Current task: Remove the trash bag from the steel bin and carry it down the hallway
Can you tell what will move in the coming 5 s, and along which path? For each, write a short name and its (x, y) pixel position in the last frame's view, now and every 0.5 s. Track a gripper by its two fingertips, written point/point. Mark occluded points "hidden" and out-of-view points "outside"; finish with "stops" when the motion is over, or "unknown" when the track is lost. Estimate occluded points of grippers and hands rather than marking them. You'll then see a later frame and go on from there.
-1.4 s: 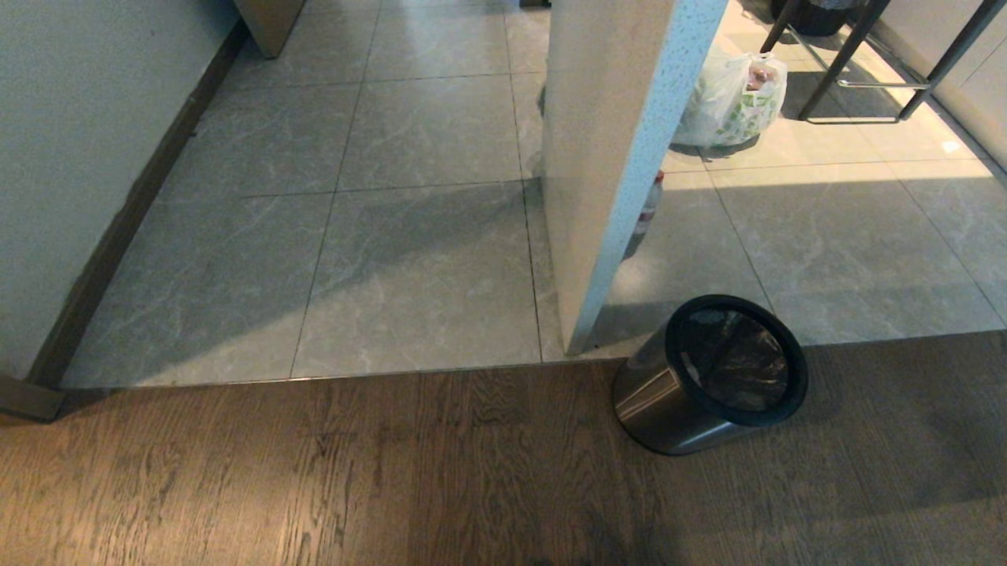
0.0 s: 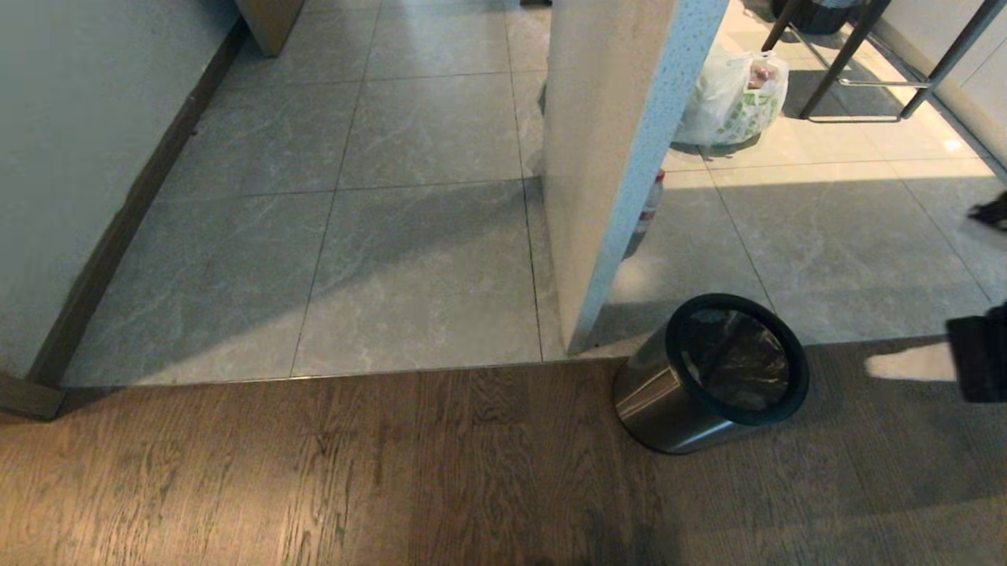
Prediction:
steel bin outer shell with black rim: (710, 374) (710, 374) (710, 374) (710, 374) (711, 373) (724, 355) (772, 330) (845, 304) (918, 342) (937, 378) (931, 374)
robot's right gripper: (865, 364)/(869, 364) (702, 393)/(734, 384) (661, 376)/(700, 361) (656, 381)/(678, 371) (666, 369)/(675, 365) (696, 351)/(706, 346) (753, 309)/(764, 304) (870, 255)/(883, 249) outside outside (954, 312)/(969, 316)

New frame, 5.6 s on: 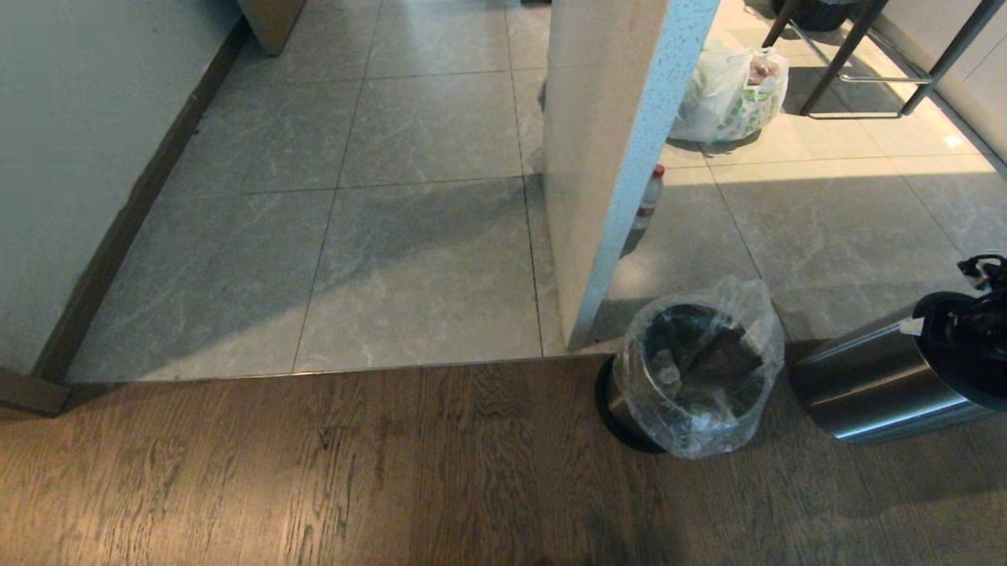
robot's right gripper: (904, 326)/(940, 334) (926, 310)/(928, 310) (809, 302)/(820, 307) (764, 297)/(796, 312) (737, 298)/(772, 319) (725, 306)/(746, 322) (739, 296)/(740, 296) (733, 325)/(735, 326) (706, 346)/(708, 346) (701, 346)/(732, 342) (701, 359)/(748, 342)

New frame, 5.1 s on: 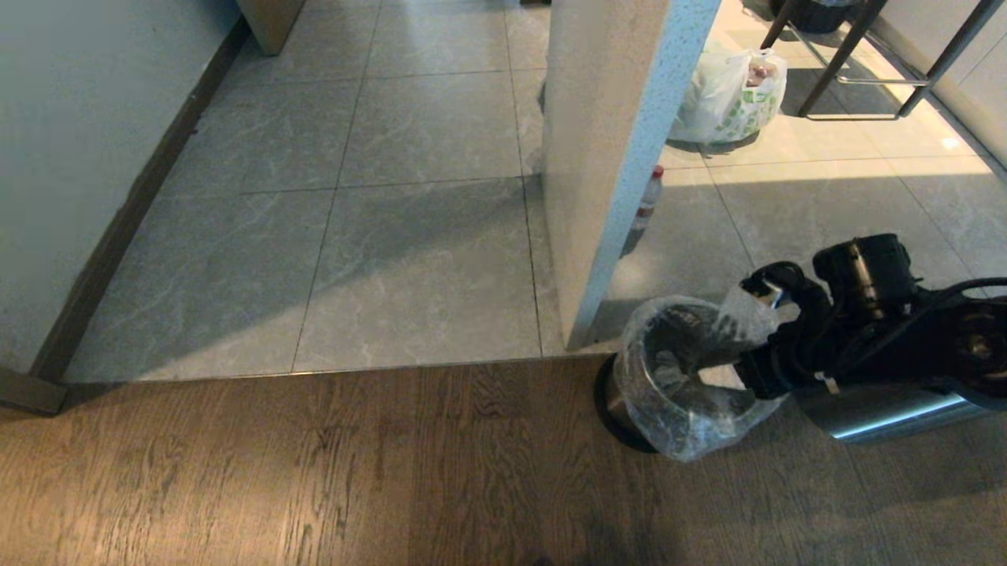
clear plastic trash bag: (700, 374) (699, 371) (697, 370) (696, 370) (694, 368) (694, 361) (695, 354) stops
robot's right gripper: (701, 376)/(748, 354) (699, 417)/(750, 386) (687, 427)/(738, 397) (678, 426)/(729, 397) (666, 400)/(721, 382) (660, 380)/(715, 365) (665, 353)/(721, 340) (680, 354)/(740, 342) (676, 375)/(735, 362) (668, 376)/(726, 367) (664, 379)/(719, 370)

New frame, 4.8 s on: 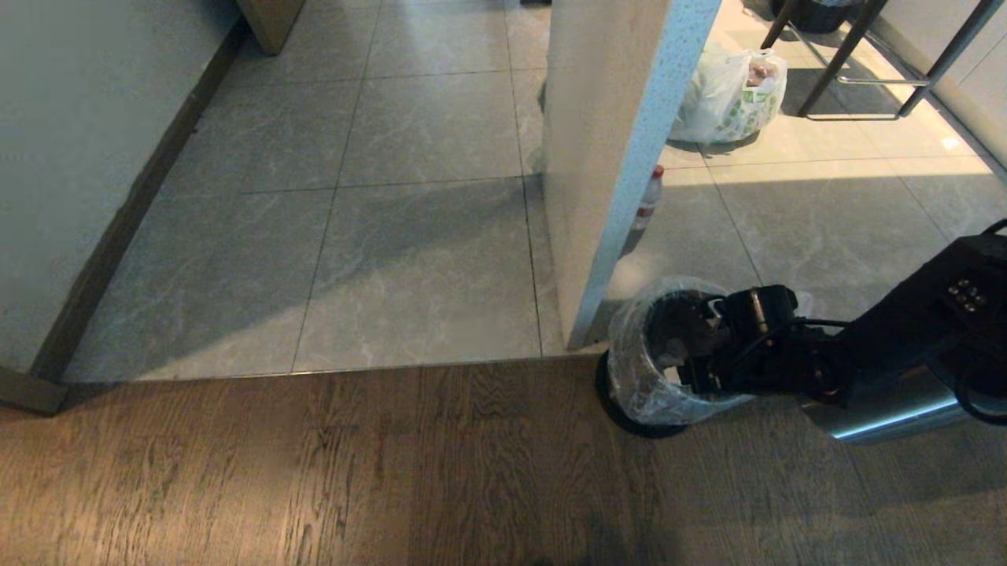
robot's right gripper: (664, 378)/(721, 368) (673, 376)/(705, 370) (690, 370)/(692, 370) (703, 335)/(705, 335) (731, 341)/(732, 341) (805, 401)/(807, 401) (807, 414)/(809, 414) (778, 410)/(780, 410) (743, 387)/(744, 387) (723, 361)/(724, 362) (708, 330)/(709, 330)

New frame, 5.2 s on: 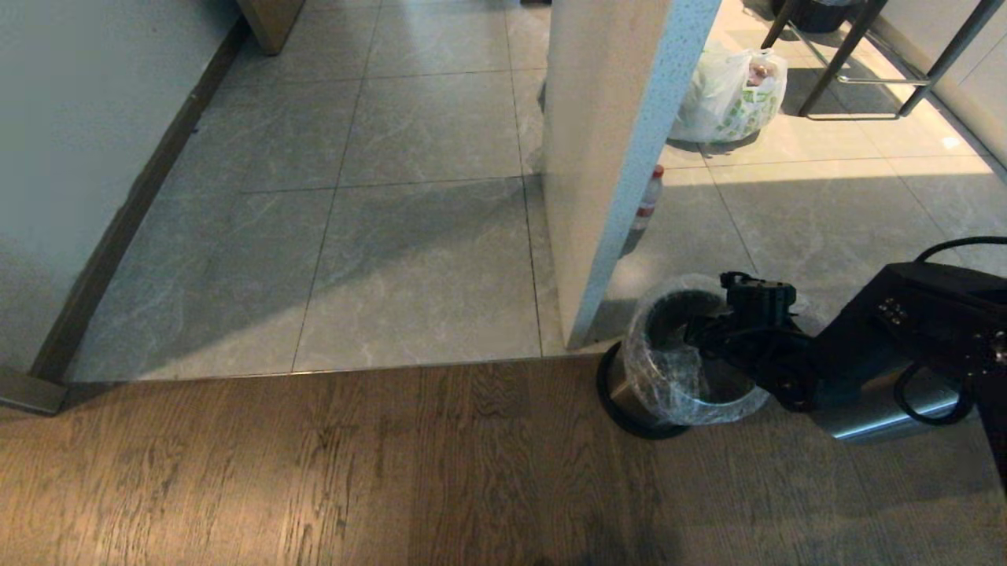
robot's right gripper: (701, 321)/(702, 321) (688, 315)/(689, 315) (693, 298)/(694, 298) (722, 305)/(723, 305) (751, 309)/(753, 309) (746, 367)/(748, 368) (737, 340)/(740, 341) (720, 327)/(758, 323) (728, 344)/(778, 330) (714, 321)/(768, 315) (700, 305)/(753, 303)

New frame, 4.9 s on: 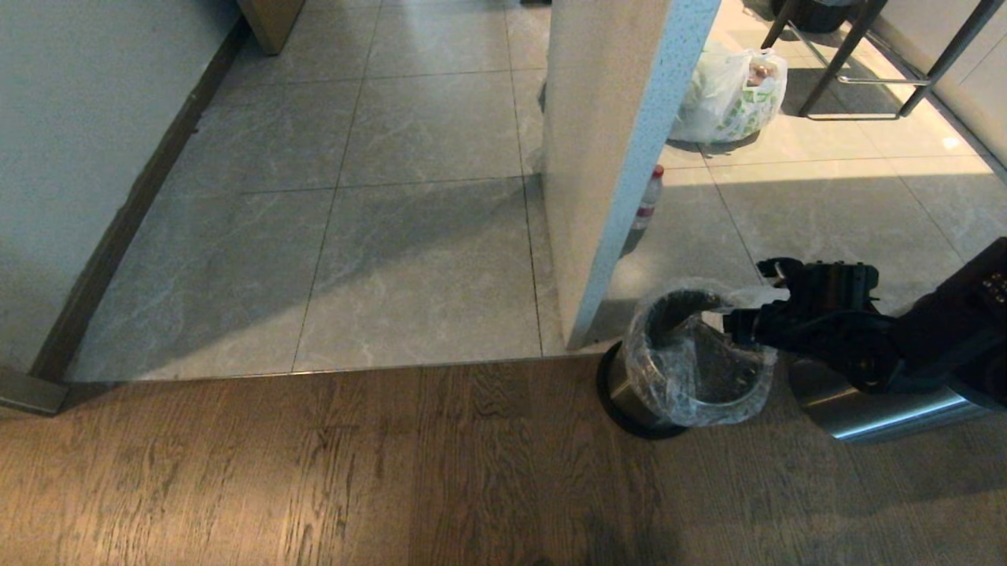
robot's right gripper: (704, 314)/(757, 311) (687, 298)/(740, 294) (674, 316)/(724, 303) (672, 343)/(718, 327) (690, 335)/(735, 320) (701, 330)/(746, 324) (695, 337)/(736, 327) (689, 353)/(729, 336) (678, 360)/(717, 339) (668, 360)/(706, 337) (667, 361)/(705, 338)

